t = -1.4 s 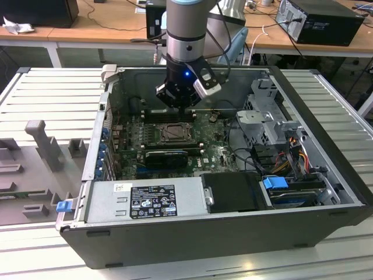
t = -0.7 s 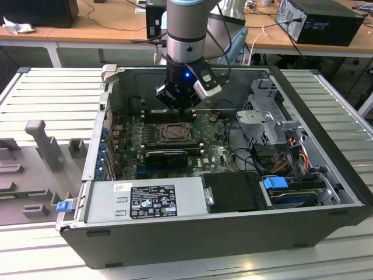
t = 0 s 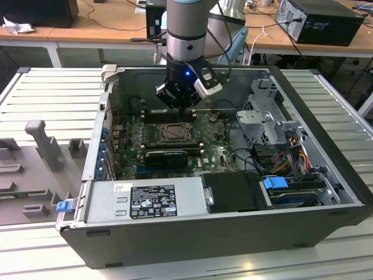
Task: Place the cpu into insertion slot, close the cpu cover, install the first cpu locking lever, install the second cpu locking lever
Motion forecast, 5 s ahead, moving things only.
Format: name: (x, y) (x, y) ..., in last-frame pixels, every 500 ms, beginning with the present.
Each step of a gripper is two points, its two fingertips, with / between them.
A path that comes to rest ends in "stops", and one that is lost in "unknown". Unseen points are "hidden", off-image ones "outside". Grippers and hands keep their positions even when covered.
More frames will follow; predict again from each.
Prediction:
gripper: (181, 119)/(181, 119) (181, 120)/(181, 120) (181, 121)/(181, 121) (182, 123)/(181, 123) (182, 125)/(182, 125) (182, 127)/(182, 127) (182, 130)/(182, 130) (181, 132)/(181, 132) (180, 134)/(179, 134) (177, 136)/(177, 136) (171, 138)/(171, 138)

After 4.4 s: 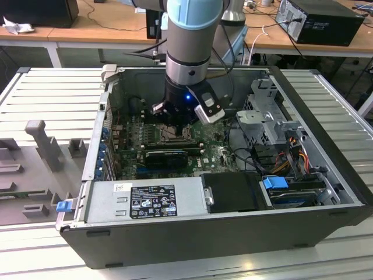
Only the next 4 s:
metal cpu locking lever: (174, 135) (174, 136) (174, 138) (173, 139) (173, 141) stops
gripper: (178, 135)/(178, 135) (172, 137)/(172, 137) (169, 139)/(168, 139) (164, 143)/(164, 143) (160, 143)/(160, 143) stops

